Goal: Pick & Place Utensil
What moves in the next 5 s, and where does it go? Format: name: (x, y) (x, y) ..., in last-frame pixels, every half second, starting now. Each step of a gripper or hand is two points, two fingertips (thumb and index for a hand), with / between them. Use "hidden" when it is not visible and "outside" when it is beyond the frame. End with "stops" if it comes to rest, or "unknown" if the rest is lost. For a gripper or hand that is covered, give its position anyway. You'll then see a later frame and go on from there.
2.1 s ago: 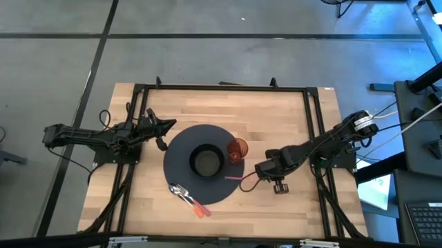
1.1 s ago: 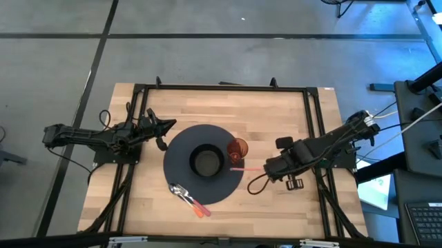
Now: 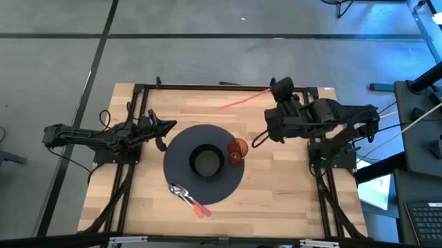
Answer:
pink straw: (249, 99) (237, 107) (216, 137) (221, 144) (229, 141) (235, 139) (234, 137) (231, 138) (227, 145) stops
robot's right gripper: (277, 85)/(277, 85) (264, 100)/(264, 100) (233, 148)/(233, 148) (236, 146)/(236, 146) (245, 140)/(245, 140) (237, 143)/(237, 143) (236, 142)/(236, 141) (236, 144)/(236, 140) (236, 145)/(236, 137) (273, 124)/(273, 124) (295, 125)/(295, 125)

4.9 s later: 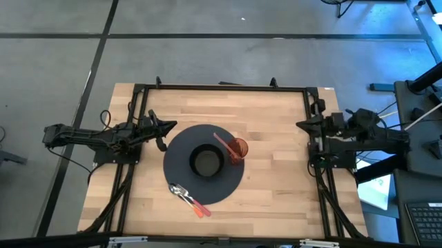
robot's left gripper: (177, 122)/(177, 122) (177, 122)/(177, 122) (177, 121)/(177, 121) (177, 121)/(177, 121) (181, 133)/(181, 133) (193, 155)/(193, 155) (197, 174)/(197, 174) (201, 187)/(200, 191) (200, 200)/(196, 209) (202, 204)/(197, 211) (203, 203)/(197, 210)
robot's right gripper: (295, 124)/(295, 124) (289, 132)/(289, 132) (282, 135)/(282, 134) (281, 134)/(281, 134) (281, 135)/(281, 134) (281, 137)/(281, 137) (286, 132)/(286, 132) stops

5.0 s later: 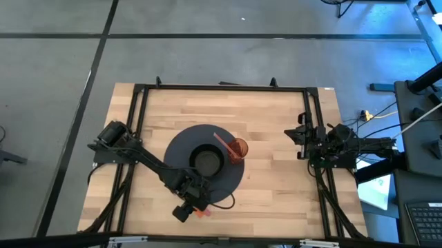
pink-handled fork: (193, 200) (193, 200) (195, 200) (195, 200) (199, 199) (204, 191) (200, 176) (196, 157) (199, 142) (204, 137) (214, 141)
robot's left gripper: (203, 203)/(197, 210) (202, 204)/(198, 210) (201, 204)/(200, 207) (201, 205)/(200, 207) (207, 202)/(206, 204) (216, 195)/(214, 198) (205, 174)/(204, 177) (203, 151)/(204, 154) (199, 132)/(200, 134) (203, 132)/(205, 133) (217, 138)/(219, 139)

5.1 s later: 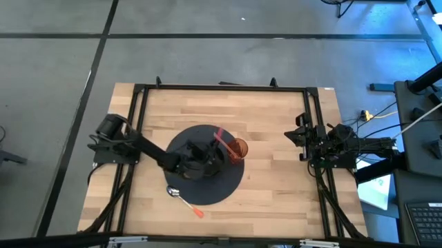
robot's left gripper: (218, 139)/(219, 140) (216, 141)/(216, 141) (209, 138)/(210, 138) (188, 118)/(188, 118) (196, 112)/(196, 112) (209, 105)/(207, 110) (209, 110)/(206, 116) (213, 120)/(209, 125) (215, 115)/(212, 122) (202, 125)/(202, 125) (201, 137)/(201, 137)
robot's right gripper: (285, 134)/(285, 133) (285, 134)/(285, 133) (285, 134)/(285, 134) (282, 137)/(282, 137) (281, 138)/(281, 137) (283, 137)/(283, 136) (284, 136)/(284, 135) (287, 134)/(287, 133) (286, 124)/(286, 124) (282, 114)/(282, 114) (267, 85)/(267, 85)

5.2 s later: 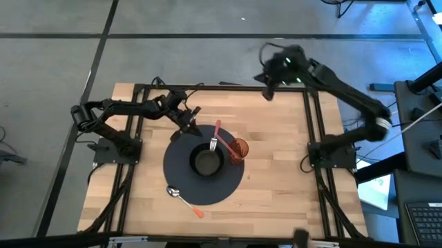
hand on the right: outside outside (268, 194)/(266, 180) (263, 200)/(261, 188) (254, 211)/(252, 200) (244, 221)/(241, 211) (236, 226)/(234, 217) (229, 231)/(226, 222) (222, 236)/(219, 228) (221, 237)/(217, 230) (220, 236)/(215, 229)
robot's left gripper: (202, 136)/(202, 136) (201, 140)/(200, 140) (202, 140)/(202, 140) (204, 139)/(204, 139) (208, 131)/(208, 131) (208, 123)/(208, 123) stops
robot's right gripper: (257, 76)/(257, 76) (246, 71)/(246, 71) (239, 71)/(238, 68) (241, 84)/(238, 80) (236, 101)/(233, 97) (233, 111)/(229, 108) (228, 116)/(224, 114) (223, 120)/(218, 116) (221, 124)/(215, 120) stops

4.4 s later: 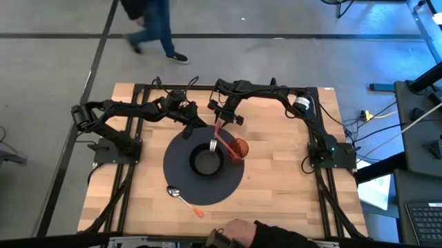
pink-handled fork: (215, 136) (215, 136) (214, 136) (213, 135) (211, 135) (209, 135) (208, 135) stops
hand on the right: (221, 237)/(218, 230) (220, 236)/(216, 230) (219, 236)/(215, 230) (219, 237)/(215, 230) (218, 237)/(214, 231) (218, 238)/(213, 232) (216, 239)/(211, 233) (212, 240)/(204, 235) (208, 242)/(198, 237) (209, 243)/(202, 238) (209, 243)/(202, 238)
robot's right gripper: (221, 126)/(215, 122) (220, 126)/(214, 123) (219, 126)/(213, 123) (217, 125)/(213, 123) (215, 124)/(214, 123) (214, 125)/(214, 125) (213, 123)/(213, 123) (215, 126)/(210, 123) (212, 126)/(205, 122) (208, 124)/(208, 123) (208, 124)/(207, 123)

